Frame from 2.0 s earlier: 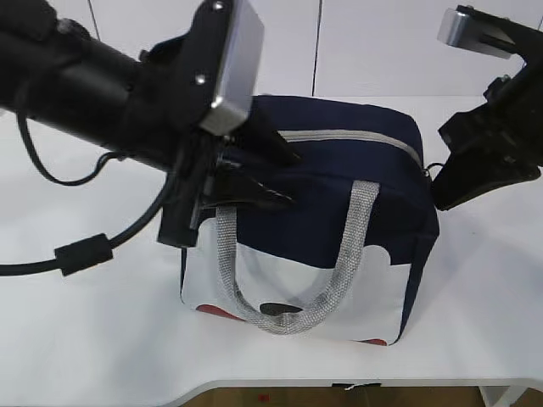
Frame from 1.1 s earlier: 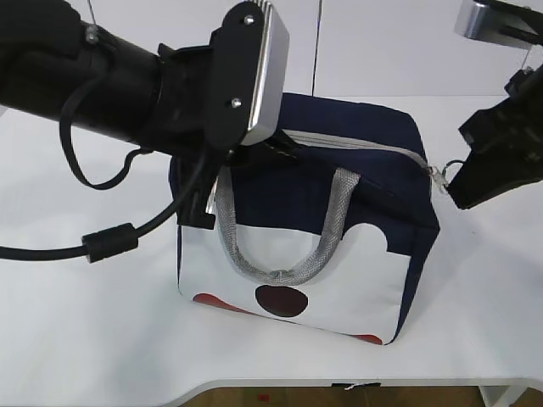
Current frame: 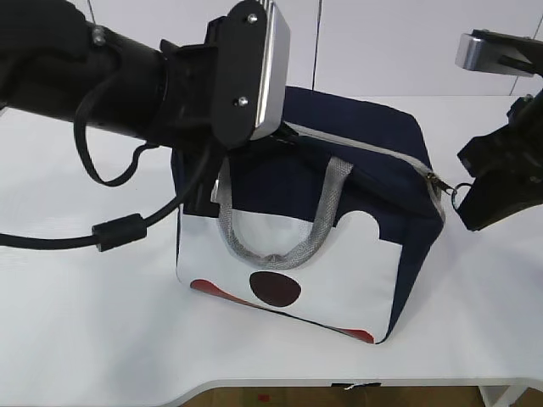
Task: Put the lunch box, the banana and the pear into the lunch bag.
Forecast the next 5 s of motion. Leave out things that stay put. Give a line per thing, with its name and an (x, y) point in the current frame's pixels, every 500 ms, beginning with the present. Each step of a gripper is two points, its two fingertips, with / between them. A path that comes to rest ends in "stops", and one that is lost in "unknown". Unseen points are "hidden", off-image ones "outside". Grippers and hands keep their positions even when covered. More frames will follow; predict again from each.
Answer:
navy and white lunch bag: (303, 212) (302, 210) (301, 208) (301, 208) (300, 206) (299, 203) (296, 199) (292, 195) stops
robot's left gripper: (286, 133)/(286, 134) (285, 130)/(285, 131) (285, 130)/(284, 130) (285, 130)/(284, 130) (284, 129)/(284, 130) (283, 121)/(283, 121) (281, 116)/(281, 116) (280, 115)/(280, 115) (280, 114)/(280, 115) (280, 117)/(280, 117) (281, 124)/(281, 125)
robot's right gripper: (470, 219)/(471, 219) (462, 220)/(462, 220) (457, 198)/(457, 198) (452, 188)/(452, 188) (461, 187)/(462, 187) (452, 202)/(453, 203) (442, 226)/(442, 226) (427, 230)/(427, 231) (426, 231)/(433, 234) (417, 221)/(446, 226) (431, 189)/(451, 176)

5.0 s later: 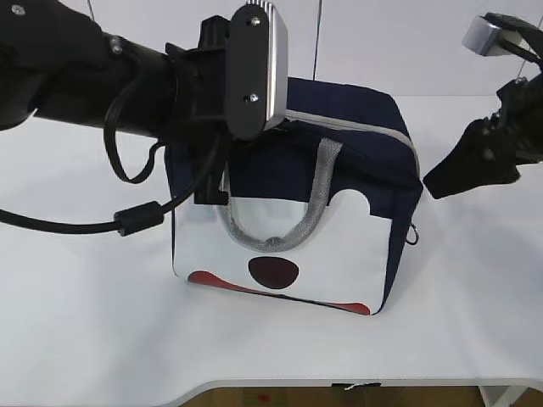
robot's left gripper: (280, 124)/(280, 124) (281, 125)/(281, 125) (281, 125)/(281, 125) (281, 121)/(281, 130) (277, 77)/(280, 128) (273, 70)/(282, 125) (193, 53)/(207, 106) (109, 23)/(135, 65) (69, 54)/(97, 91) (6, 85)/(36, 114) outside
robot's right gripper: (430, 189)/(451, 177) (436, 175)/(446, 147) (440, 149)/(444, 115) (448, 145)/(450, 110) (452, 143)/(454, 107) (465, 136)/(464, 96) (498, 117)/(498, 71) outside outside outside outside

